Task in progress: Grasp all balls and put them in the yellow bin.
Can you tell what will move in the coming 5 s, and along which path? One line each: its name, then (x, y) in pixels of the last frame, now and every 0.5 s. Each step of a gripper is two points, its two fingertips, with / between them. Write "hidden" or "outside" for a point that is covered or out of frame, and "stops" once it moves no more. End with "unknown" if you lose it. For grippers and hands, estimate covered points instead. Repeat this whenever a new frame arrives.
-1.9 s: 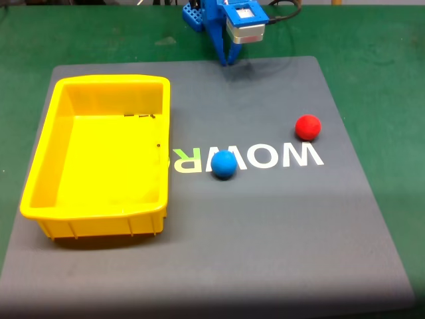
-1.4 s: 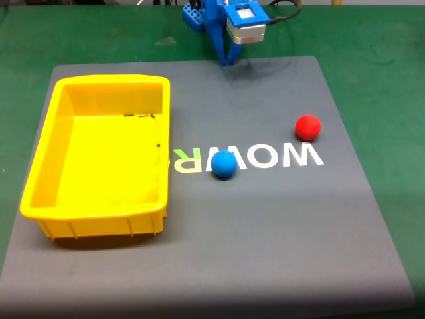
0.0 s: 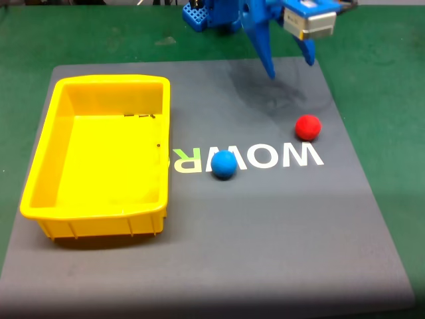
red ball: (308, 128) (308, 128) (308, 128) (309, 125) (310, 113) (312, 101) (195, 95) (113, 87) (105, 118) (111, 159) (122, 162)
blue gripper: (273, 78)/(311, 64) (284, 115)/(322, 100) (289, 135)/(324, 119) (294, 141)/(325, 126) (298, 129)/(326, 119) (303, 118)/(326, 113) (182, 108)/(208, 112) (97, 99)/(122, 106) (108, 100)/(151, 106) (138, 104)/(204, 107) (189, 122)/(253, 118)

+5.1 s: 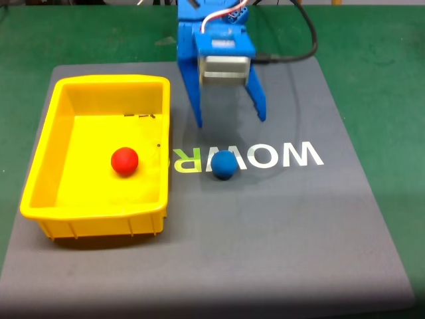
red ball: (125, 161) (125, 161) (125, 161) (125, 161) (125, 161) (125, 161) (125, 161) (125, 161) (125, 161) (127, 153) (130, 150)
blue ball: (224, 163) (224, 163) (224, 163) (224, 163) (226, 162) (228, 160) (187, 142) (117, 113) (94, 103) (98, 179) (108, 210)
blue gripper: (201, 127)/(263, 120) (199, 155)/(256, 148) (200, 168)/(253, 162) (202, 174)/(248, 168) (208, 172)/(246, 168) (213, 170)/(243, 167) (174, 152)/(200, 152) (105, 122)/(130, 127) (77, 110)/(112, 120) (87, 107)/(149, 115) outside

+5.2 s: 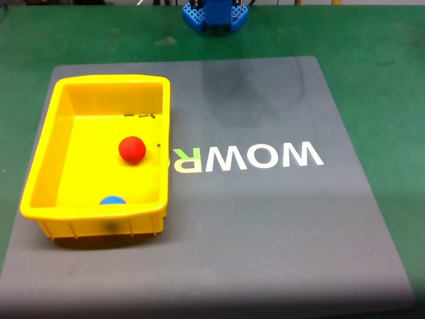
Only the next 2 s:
blue gripper: outside (212, 47)/(228, 48) (211, 67)/(217, 66) stops

